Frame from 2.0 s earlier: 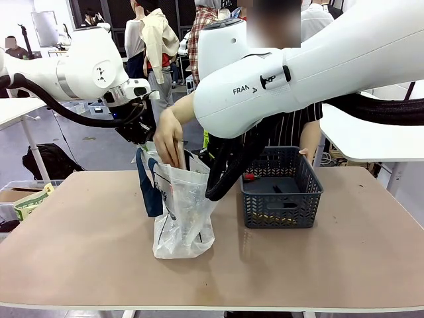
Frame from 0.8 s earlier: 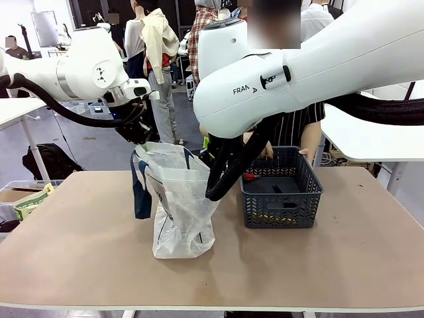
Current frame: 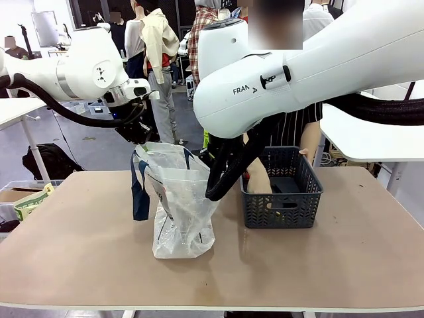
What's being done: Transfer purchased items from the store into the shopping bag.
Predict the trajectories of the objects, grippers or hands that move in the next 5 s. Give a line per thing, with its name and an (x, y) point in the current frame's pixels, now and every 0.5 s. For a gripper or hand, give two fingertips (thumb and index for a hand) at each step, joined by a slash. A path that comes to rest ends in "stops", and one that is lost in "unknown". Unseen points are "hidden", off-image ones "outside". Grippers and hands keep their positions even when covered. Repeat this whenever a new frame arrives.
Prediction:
yellow and black hand tool: (274, 211) (276, 189) (265, 161) (222, 133) (186, 152) (186, 195) (187, 205) stops
red-handled screwdriver: (252, 177) (252, 177) (252, 177) (252, 177) (252, 177) (252, 177) (252, 176) (251, 170) (250, 164) hidden (188, 202)
hand on the left: (273, 211)/(268, 217) (285, 188)/(278, 193) (268, 155)/(262, 161) (216, 129)/(210, 135) (187, 144)/(182, 156) (203, 133)/(197, 140) (241, 161)/(235, 165) (259, 171)/(259, 176) (237, 151)/(238, 156) (198, 138)/(189, 142) (210, 152)/(199, 159)

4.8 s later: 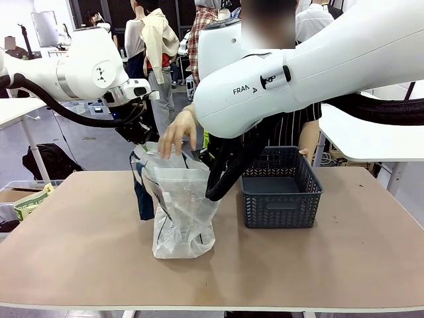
translucent white shopping bag: (180, 201) (180, 201) (179, 200) (174, 201) (172, 202) (170, 203) (168, 203) (166, 203) (164, 201) (160, 200) (157, 199)
dark gray perforated basket: (280, 188) (280, 188) (280, 188) (275, 169) (277, 157) (301, 149) (333, 137) (358, 124) (370, 121) (380, 123) (385, 124)
yellow and black hand tool: (187, 207) (187, 207) (186, 207) (180, 208) (177, 210) (174, 211) (170, 211) (166, 211) (162, 212) (157, 213) (150, 213)
red-handled screwdriver: (186, 199) (189, 207) (188, 207) (184, 208) hidden hidden hidden hidden hidden hidden hidden
hand on the left: (193, 148)/(178, 154) (235, 156)/(229, 166) (241, 172)/(239, 189) (237, 159)/(237, 173) (238, 137)/(240, 152) (260, 124)/(270, 140) (296, 122)/(313, 131) (330, 117)/(350, 121) (355, 113)/(372, 120) (377, 114)/(388, 124) (380, 120)/(391, 130)
hand on the right: (299, 152)/(310, 164) (299, 152)/(310, 164) (300, 152)/(309, 164) (294, 135)/(303, 146) (287, 125)/(298, 133) outside outside outside outside (354, 101)/(356, 109) (355, 104)/(356, 112)
robot's left gripper: (145, 153)/(145, 153) (145, 153)/(145, 153) (152, 152)/(152, 152) (160, 154)/(158, 154) (166, 152)/(153, 156) (170, 151)/(155, 157) (169, 152)/(155, 159) (172, 147)/(159, 156) (171, 146)/(159, 156) (173, 144)/(162, 155) (175, 145)/(165, 155)
robot's right gripper: (227, 182)/(227, 182) (227, 182)/(227, 182) (219, 180)/(219, 180) (201, 178)/(201, 178) (188, 179)/(188, 179) (178, 180)/(178, 180) (172, 178)/(172, 178) (166, 178)/(165, 178) (165, 178)/(164, 178) (154, 181)/(154, 181) (146, 180)/(145, 180)

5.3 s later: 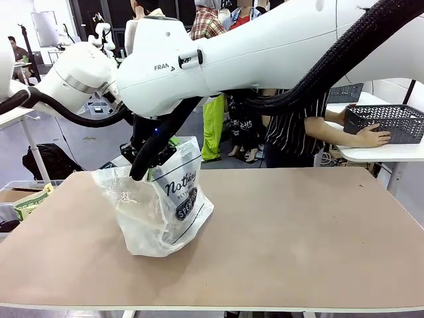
yellow and black hand tool: (148, 213) (143, 214) (141, 215) (140, 215) (140, 215) (139, 215) stops
gray perforated basket: (337, 90) (337, 90) (337, 90) (337, 90) (337, 90) (337, 90) (338, 91) (348, 98) (357, 104) (364, 109) (366, 110)
hand on the left: (379, 125)/(390, 133) (379, 125)/(390, 134) (379, 125)/(390, 134) (371, 113)/(380, 119) (361, 97)/(368, 101) (350, 85)/(356, 86) (342, 85)/(351, 84) (354, 90)/(363, 93) (366, 96)/(375, 101) (378, 103)/(388, 109) (378, 111)/(388, 117)
hand on the right: (355, 105)/(356, 113) (355, 105)/(356, 113) (355, 105)/(356, 113) outside outside outside outside outside outside (339, 96)/(334, 99) outside
robot's left gripper: (178, 146)/(169, 155) (182, 150)/(172, 159) (185, 153)/(175, 161) (183, 157)/(173, 165) (179, 164)/(170, 169) (176, 168)/(173, 169) (174, 168)/(174, 168) (174, 167)/(174, 167) (174, 166)/(173, 166) (175, 165)/(175, 165) (172, 161)/(171, 161)
robot's right gripper: (145, 179)/(145, 179) (141, 179)/(141, 179) (140, 179)/(139, 179) (140, 177)/(139, 177) (141, 175)/(141, 175) (142, 175)/(141, 175) (141, 175)/(141, 175) (147, 168)/(137, 168) (166, 160)/(136, 161) (216, 153)/(178, 151) (312, 159)/(272, 154)

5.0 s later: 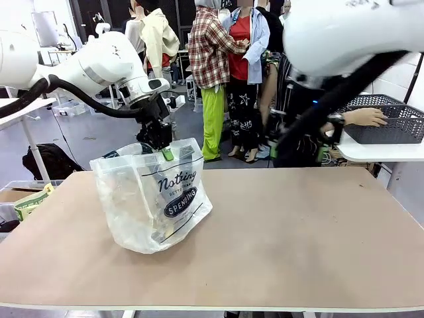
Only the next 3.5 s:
translucent white shopping bag: (151, 196) (144, 191) (120, 168) (74, 170) (58, 183) (56, 187) stops
yellow and black hand tool: (137, 213) (132, 209) (109, 188) (64, 192) (53, 204) (56, 206) stops
hand on the left: (378, 111)/(388, 117) (383, 114)/(391, 117) (381, 114)/(390, 117) (380, 116)/(390, 119) (376, 114)/(386, 120) (363, 127)/(370, 134) (357, 134)/(362, 142) (356, 134)/(361, 142)
robot's left gripper: (172, 161)/(171, 161) (165, 155)/(165, 155) (139, 134)/(139, 134) (93, 132)/(93, 132) (66, 144)/(65, 144) (75, 146)/(69, 147) (87, 122)/(66, 125) (140, 114)/(113, 120)
robot's right gripper: (312, 159)/(272, 154) (347, 180)/(306, 172) (341, 174)/(299, 167) stops

